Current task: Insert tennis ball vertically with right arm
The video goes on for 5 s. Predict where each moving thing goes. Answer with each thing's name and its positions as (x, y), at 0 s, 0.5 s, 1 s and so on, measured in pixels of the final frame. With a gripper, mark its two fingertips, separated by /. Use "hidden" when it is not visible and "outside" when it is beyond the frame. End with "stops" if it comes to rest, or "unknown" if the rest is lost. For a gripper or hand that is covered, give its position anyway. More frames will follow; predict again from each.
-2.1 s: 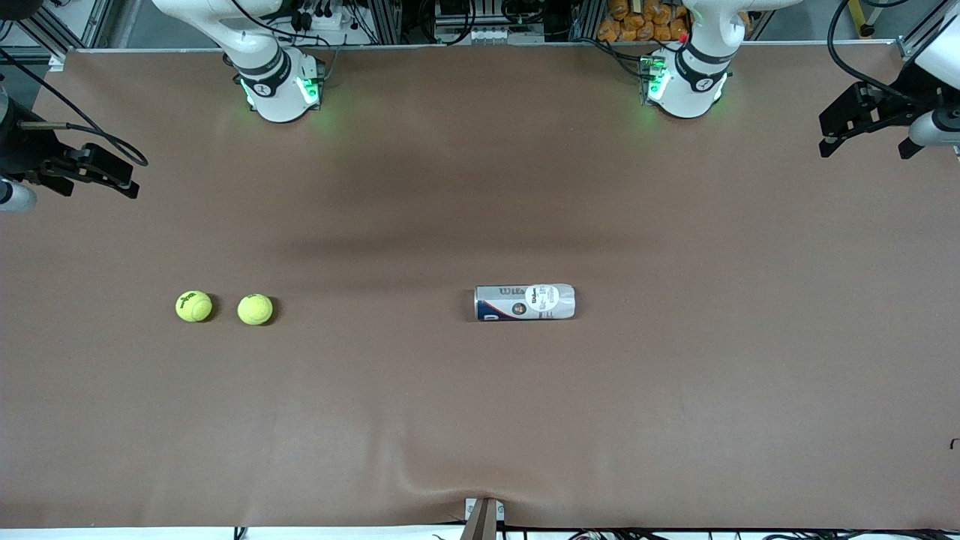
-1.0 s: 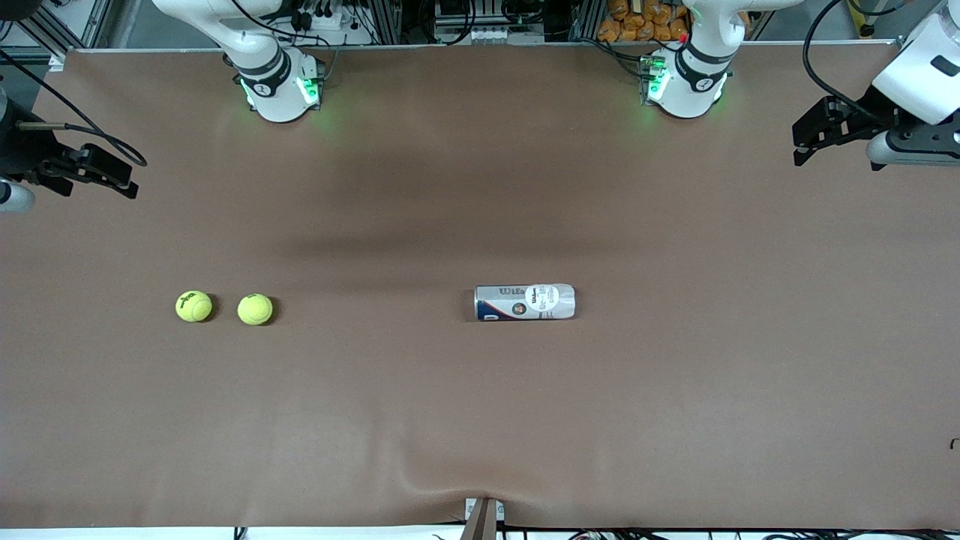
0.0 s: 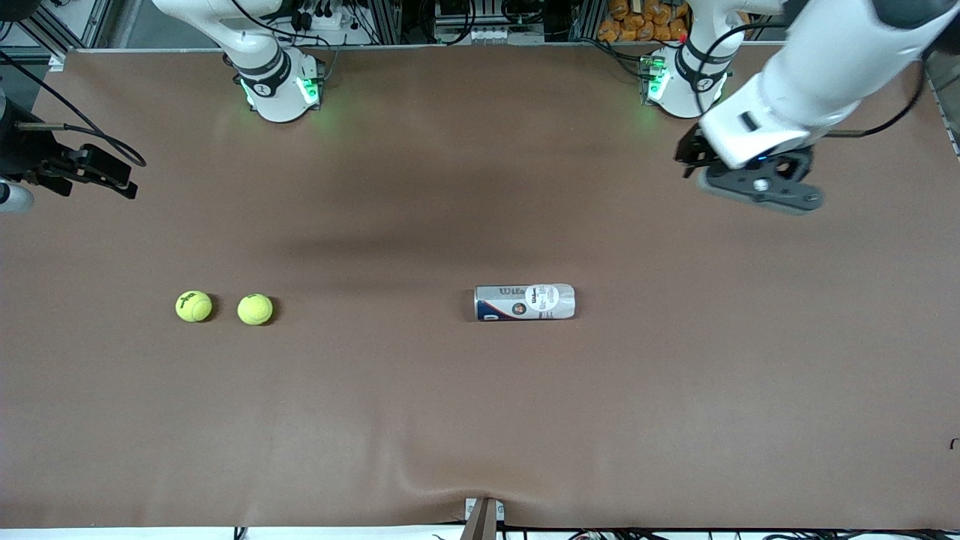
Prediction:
robot's left gripper: (690, 174)/(751, 189) (605, 191)/(655, 214) (536, 224)/(573, 251) (528, 248)/(548, 283) (544, 267)/(552, 305) (544, 272)/(548, 310) (543, 274)/(547, 312) (541, 274)/(546, 310) (546, 278)/(549, 314) (549, 281)/(552, 316) (552, 283)/(555, 318)

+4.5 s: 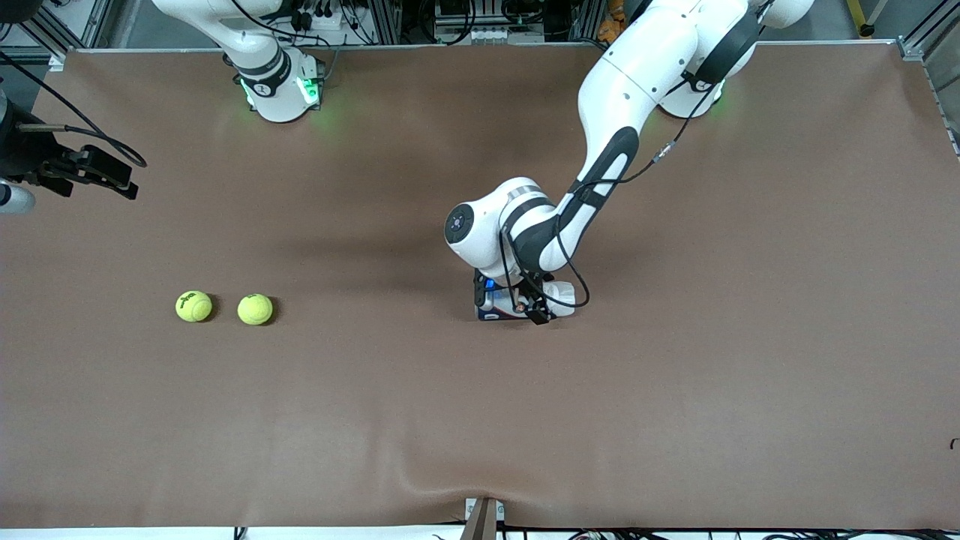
tennis ball can: (523, 301) (524, 301) (514, 296) (485, 283) (456, 270) (420, 266) (379, 268) (430, 270) (449, 267) (460, 269) (466, 270)
robot's left gripper: (549, 281)/(552, 316) (552, 283)/(555, 318) (555, 289)/(558, 318) (556, 293)/(559, 318) (511, 269)/(513, 295) (434, 264)/(442, 289) (398, 267)/(413, 291) (425, 271)/(441, 295) (447, 269)/(460, 294) (460, 273)/(470, 297) (466, 274)/(474, 299)
robot's right gripper: (74, 192)/(134, 194) (74, 192)/(134, 194) (74, 192)/(134, 194) (74, 192)/(134, 194) (74, 192)/(134, 194) (65, 192)/(125, 195) (73, 206)/(132, 210) (128, 278)/(180, 281) (176, 310)/(220, 313) (213, 313)/(254, 315) (230, 310)/(270, 311)

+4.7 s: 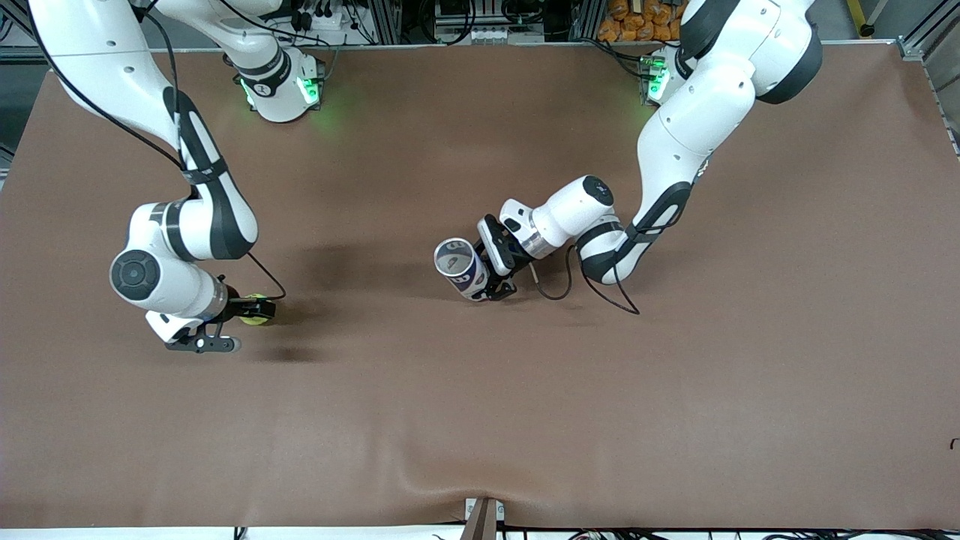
yellow tennis ball: (255, 309) (259, 305) (262, 301) (269, 296) (340, 274) (402, 258) (441, 257) (460, 253) (468, 264) (470, 270) (470, 273)
robot's right gripper: (226, 313)/(267, 314) (232, 310)/(271, 311) (241, 312)/(268, 312) (251, 294)/(282, 301) (331, 268)/(358, 286) (394, 246)/(417, 269) (430, 246)/(452, 269) (449, 241)/(470, 264) (446, 241)/(475, 272) (411, 251)/(442, 287) (280, 298)/(317, 325)

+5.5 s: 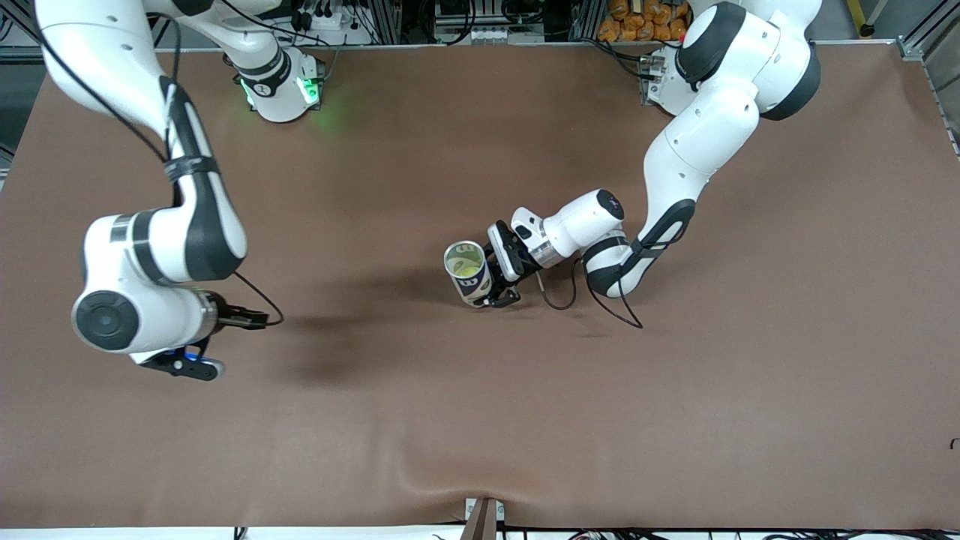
yellow tennis ball: hidden (194, 306) (194, 306) (192, 306) (189, 306) (197, 304) (275, 288) (353, 271) (401, 262) (446, 253) (463, 257)
robot's right gripper: (210, 306)/(256, 316) (148, 316)/(191, 319) (170, 307)/(210, 308) (173, 306)/(212, 306) (179, 306)/(206, 305) (171, 306)/(199, 306) (234, 296)/(260, 305) (336, 266)/(361, 286) (401, 244)/(424, 268) (440, 240)/(464, 262) (449, 249)/(472, 270)

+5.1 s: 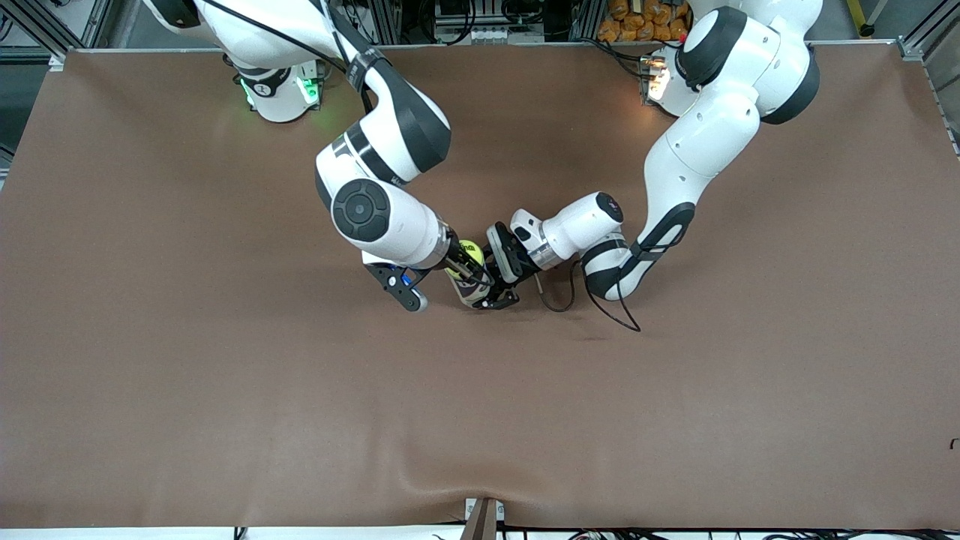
yellow tennis ball: (465, 258) (468, 270) (468, 271) (475, 273) stops
robot's left gripper: (464, 279)/(473, 305) (464, 279)/(473, 306) (464, 277)/(474, 306) (468, 275)/(479, 310) (475, 277)/(486, 312) (489, 275)/(499, 309) (505, 276)/(516, 310) (517, 281)/(530, 317) (533, 309)/(557, 344) (550, 375)/(587, 399) (509, 397)/(550, 408)
robot's right gripper: (451, 248)/(474, 269) (444, 244)/(477, 275) (417, 253)/(449, 286) (316, 291)/(350, 323) (214, 290)/(255, 311) (117, 257)/(166, 270) (83, 190)/(142, 196) (93, 187)/(153, 191) (72, 180)/(135, 184) stops

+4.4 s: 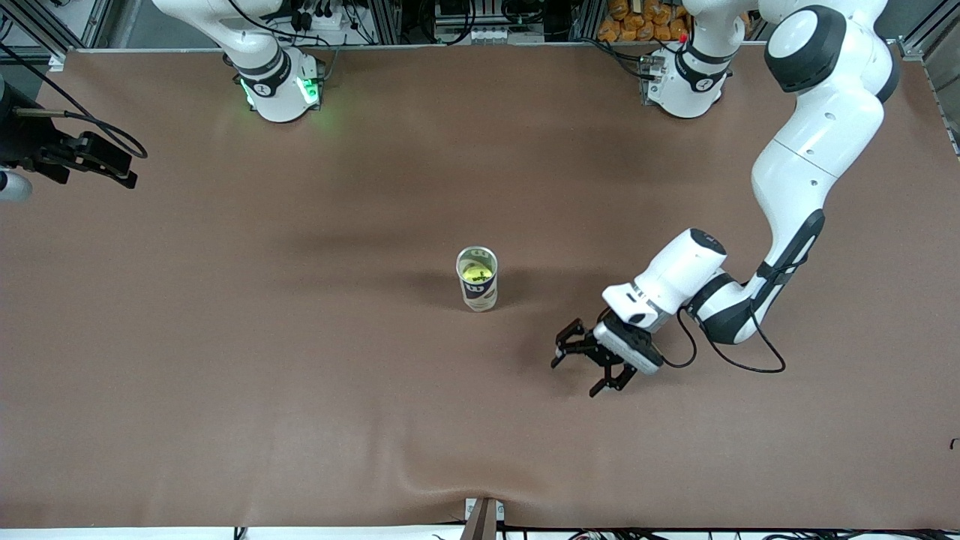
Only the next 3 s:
robot's left gripper: (552, 367)/(588, 393) (507, 395)/(549, 407) (521, 399)/(565, 403) (570, 352)/(620, 345) (699, 250)/(760, 240) (796, 168)/(858, 163) (806, 147)/(869, 143)

